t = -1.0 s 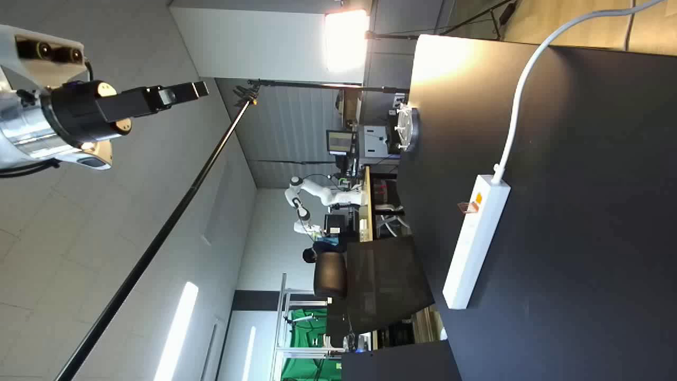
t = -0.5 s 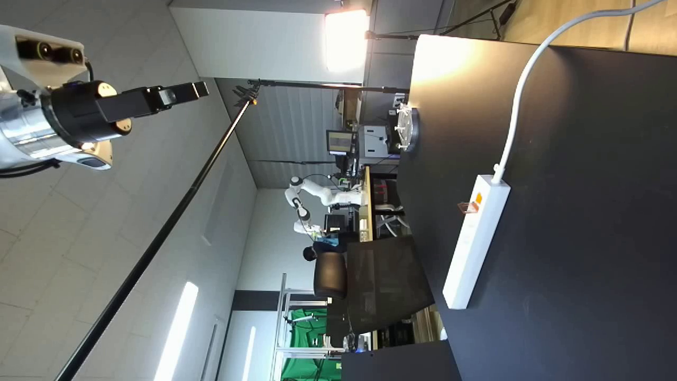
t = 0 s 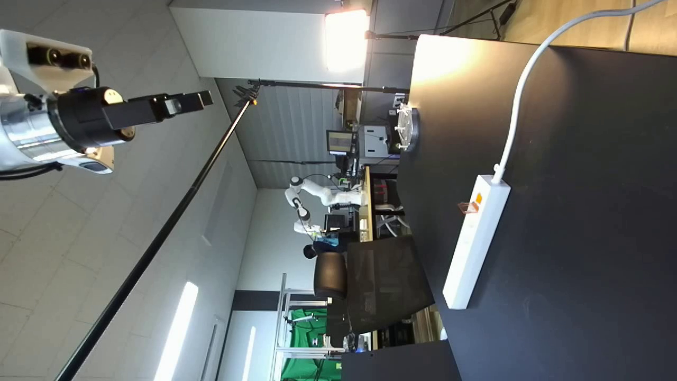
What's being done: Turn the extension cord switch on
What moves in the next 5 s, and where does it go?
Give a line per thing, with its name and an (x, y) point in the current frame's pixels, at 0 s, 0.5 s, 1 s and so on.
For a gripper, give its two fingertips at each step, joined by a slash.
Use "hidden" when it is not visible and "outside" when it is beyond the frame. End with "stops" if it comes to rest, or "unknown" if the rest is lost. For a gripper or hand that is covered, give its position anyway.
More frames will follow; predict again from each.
black two-finger gripper: (210, 97)/(202, 102) (284, 152)/(284, 163) (372, 163)/(377, 170) (424, 150)/(425, 154) (427, 152)/(428, 157) (430, 156)/(431, 160) (442, 171)/(443, 175) (455, 187)/(456, 191) (467, 196)/(468, 199) (478, 195)/(479, 198) (475, 201)/(476, 205)

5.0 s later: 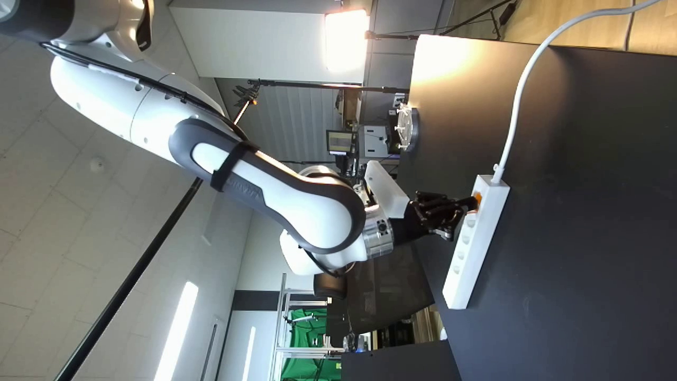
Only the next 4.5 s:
white power strip with orange switch: (476, 241) (474, 240) (474, 240) (473, 240) (472, 239) (471, 235) (466, 222) (465, 218) stops
black two-finger gripper: (475, 201)/(476, 205) (474, 199)/(475, 203) (477, 198)/(478, 201) (476, 197)/(476, 200) (475, 195)/(474, 199) (473, 190)/(472, 194) (465, 175)/(464, 180) (450, 181)/(449, 185) (418, 196)/(419, 200) (400, 202)/(402, 211)

